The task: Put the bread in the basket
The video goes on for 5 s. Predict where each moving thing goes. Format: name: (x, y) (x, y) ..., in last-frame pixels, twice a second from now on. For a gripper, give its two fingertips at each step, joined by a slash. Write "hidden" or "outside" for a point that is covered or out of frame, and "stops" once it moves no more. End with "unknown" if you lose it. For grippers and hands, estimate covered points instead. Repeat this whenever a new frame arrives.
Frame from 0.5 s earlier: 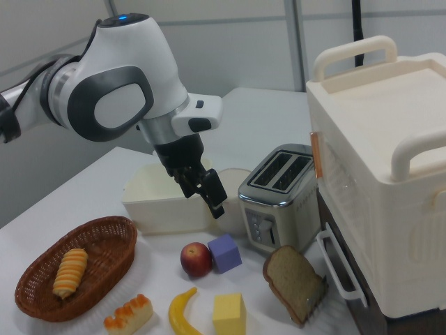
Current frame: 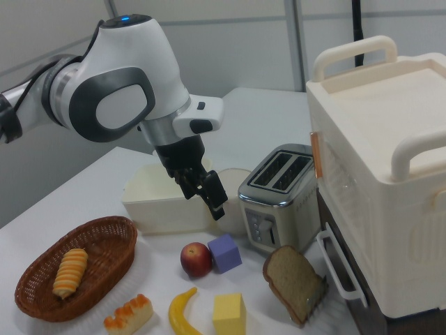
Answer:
gripper: (219, 216)/(193, 198) (221, 216)/(194, 198) (214, 225)/(186, 207) (213, 228)/(185, 210) (211, 230)/(184, 213) (192, 243)/(164, 227) (158, 271)/(130, 258) (140, 266)/(112, 255) (137, 266)/(109, 256) (142, 264)/(114, 254) (136, 279)/(109, 269)

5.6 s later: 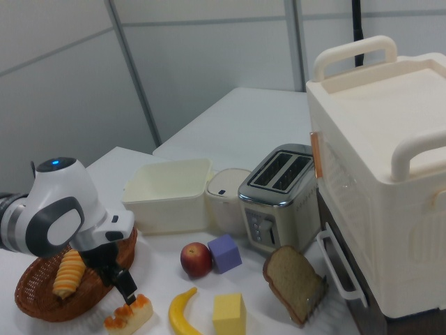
bread loaf with ridged browned top: (129, 315) (129, 315) (129, 315) (131, 301) (132, 286) (131, 273) (112, 265) (94, 257) (85, 253) (91, 257) (97, 260)
gripper: (131, 302)/(111, 285) (133, 316)/(112, 299) (136, 318)/(115, 302) (140, 319)/(124, 307) (137, 310)/(133, 308) (140, 266)/(137, 264) (103, 239)/(100, 237) (85, 245)/(81, 243) (92, 246)/(74, 238) (115, 242)/(96, 231) (186, 228)/(166, 214)

